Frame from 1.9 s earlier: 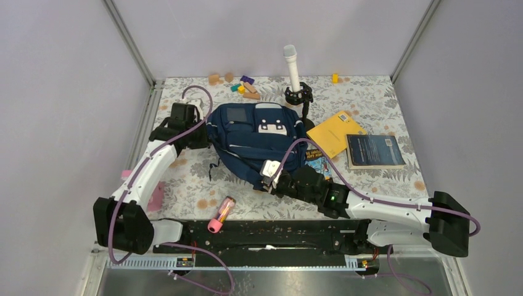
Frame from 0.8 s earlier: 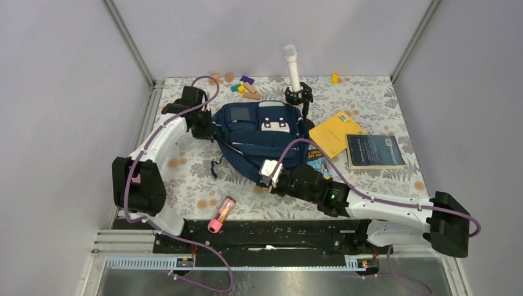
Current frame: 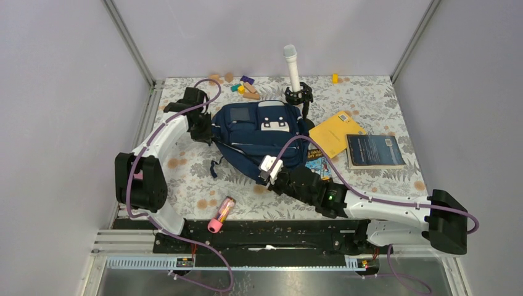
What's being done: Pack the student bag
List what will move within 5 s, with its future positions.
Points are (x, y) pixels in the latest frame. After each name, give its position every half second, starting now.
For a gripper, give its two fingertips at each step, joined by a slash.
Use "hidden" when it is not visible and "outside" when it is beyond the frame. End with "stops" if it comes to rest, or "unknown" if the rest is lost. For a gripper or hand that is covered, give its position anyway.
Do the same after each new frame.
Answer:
navy blue backpack: (261, 138) (260, 140) (257, 145) (260, 146) (264, 152) (263, 158) (261, 158) (261, 158) (258, 151) (247, 130) (239, 124)
robot's left gripper: (209, 141)/(209, 141) (206, 144)/(207, 144) (181, 129)/(198, 127) (182, 113)/(208, 113) (234, 135)/(252, 150) (249, 146)/(265, 163) (271, 187)/(279, 203) (272, 194)/(276, 201) (273, 195)/(273, 195) (243, 152)/(243, 152) (220, 143)/(221, 143)
robot's right gripper: (260, 174)/(260, 174) (259, 177)/(259, 176) (259, 178)/(259, 178) (262, 183)/(263, 183) (273, 193)/(286, 173) (281, 183)/(300, 165) (307, 164)/(331, 160) (315, 166)/(338, 164) (316, 167)/(338, 165) (305, 175)/(326, 172) (302, 171)/(324, 169)

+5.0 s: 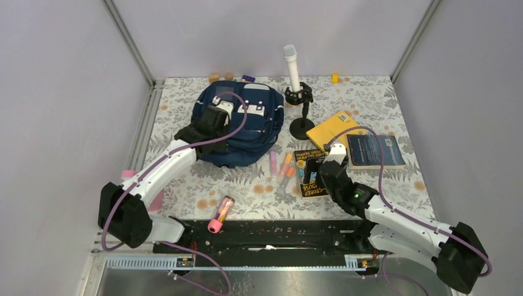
black illustrated Treehouse book: (315, 172) (315, 172) (315, 172) (314, 171) (312, 171) (308, 168) (309, 168) (313, 169) (311, 168) (311, 167) (316, 161)
robot's left gripper: (219, 142)/(222, 143) (231, 130)/(256, 135) (292, 175)/(313, 177) (297, 190)/(313, 189) (296, 188)/(307, 187) (297, 188)/(303, 187) (299, 189)/(303, 189) (302, 189)/(304, 189) (302, 189)/(304, 189) (301, 189)/(305, 189) (294, 170)/(312, 177)
robot's right gripper: (305, 169)/(327, 168) (322, 165)/(342, 170) (322, 170)/(339, 177) (320, 173)/(336, 181) (315, 174)/(328, 182) (315, 163)/(326, 171) (316, 167)/(329, 174) (317, 168)/(331, 177) (312, 166)/(321, 172) (318, 172)/(319, 173) (325, 160)/(327, 160)

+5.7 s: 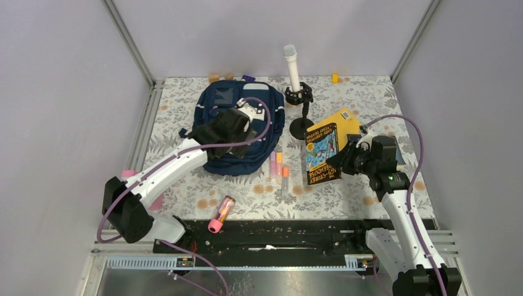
navy blue backpack: (239, 128) (239, 128) (239, 128) (239, 128) (240, 126) (245, 129) (248, 131) (249, 133) stops
black illustrated Treehouse book: (323, 154) (321, 157) (320, 160) (320, 161) (320, 162) (319, 163) (317, 163) (299, 162) (274, 159) (258, 151) (251, 139)
robot's left gripper: (219, 136)/(239, 148) (221, 146)/(232, 156) (225, 155)/(235, 164) (228, 159)/(229, 160) (231, 156)/(231, 157) (245, 144)/(245, 144) (255, 144)/(255, 145) (255, 124)/(256, 124) stops
robot's right gripper: (327, 161)/(329, 161) (325, 165)/(327, 166) (325, 167)/(327, 167) (324, 168)/(326, 169) (324, 169)/(326, 169) (324, 169)/(326, 170) (323, 172)/(326, 172) (307, 167)/(309, 168) (279, 161)/(281, 162) (265, 156)/(266, 158) (254, 144)/(256, 145)

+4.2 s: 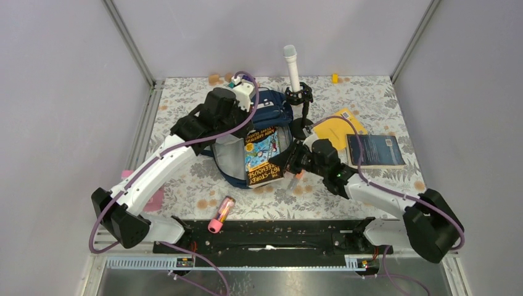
black illustrated Treehouse book: (263, 157) (253, 146) (249, 134) (252, 128) (255, 133) (257, 134) (255, 132) (252, 129) stops
robot's right gripper: (269, 160)/(271, 161) (258, 149)/(260, 151) (253, 137)/(255, 138) (255, 132)/(257, 132) (260, 143)/(275, 143) (266, 158)/(280, 151) (268, 168)/(281, 158) (271, 153)/(282, 146) (272, 149)/(289, 141) (288, 151)/(309, 143) (313, 156)/(336, 150)

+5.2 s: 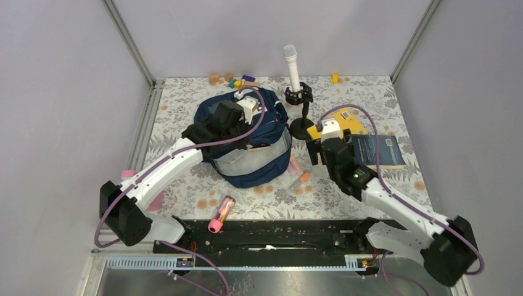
yellow book: (337, 132) (338, 132) (339, 131) (339, 131) (339, 130) (336, 128) (335, 128) (348, 139) (328, 153) (292, 162) (269, 161)
dark blue book: (375, 151) (375, 151) (375, 151) (376, 151) (377, 151) (381, 150) (384, 149) stops
robot's left gripper: (249, 140)/(249, 140) (245, 138)/(246, 138) (241, 138)/(241, 138) (240, 139)/(240, 139) (240, 139)/(240, 139) (240, 139)/(240, 139) (240, 139)/(240, 139) (240, 139)/(240, 139) (240, 139)/(240, 139) (239, 137)/(239, 137) (238, 134)/(238, 134)
robot's right gripper: (316, 148)/(340, 142) (306, 143)/(323, 129) (316, 151)/(329, 135) (317, 145)/(327, 130) (319, 138)/(324, 131) (326, 131)/(326, 131) (332, 120)/(332, 120) (343, 124)/(343, 124) (335, 146)/(335, 146) (305, 158)/(305, 158) (289, 160)/(289, 160)

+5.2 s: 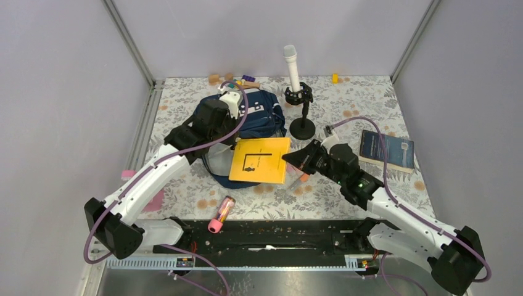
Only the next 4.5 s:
yellow book: (260, 159) (261, 158) (260, 152) (258, 148) (250, 156) stops
robot's right gripper: (284, 157)/(284, 157) (283, 157)/(283, 157) (281, 149)/(281, 149) (277, 148)/(277, 148) (265, 158)/(274, 166) (279, 157)/(298, 161) (283, 142)/(299, 141) (273, 150)/(283, 150) (269, 152)/(278, 152) (267, 154)/(274, 156)

